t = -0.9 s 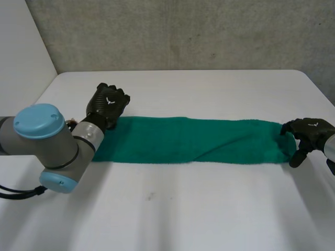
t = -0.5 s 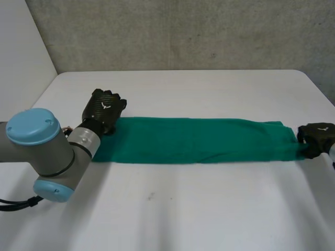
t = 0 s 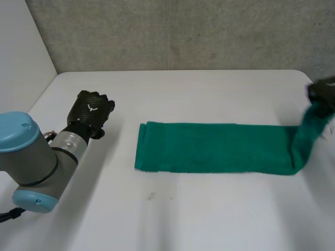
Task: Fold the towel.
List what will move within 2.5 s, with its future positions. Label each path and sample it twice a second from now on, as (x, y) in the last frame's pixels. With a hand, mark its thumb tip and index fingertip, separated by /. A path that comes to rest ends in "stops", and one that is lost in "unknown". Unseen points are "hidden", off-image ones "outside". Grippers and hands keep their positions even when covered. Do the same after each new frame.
green towel: (229, 146) (209, 148) (191, 150) (183, 151) (178, 152) (169, 151)
left robot hand: (102, 134)/(113, 104) (135, 138)/(146, 106) (156, 143)/(166, 110) (131, 159)/(138, 126) (158, 152)/(164, 120) (151, 160)/(155, 132)
right robot hand: (319, 115)/(311, 100) (274, 142)/(260, 115) (235, 160)/(218, 126) (221, 143)/(210, 120) (206, 143)/(193, 108) (197, 157)/(185, 120)

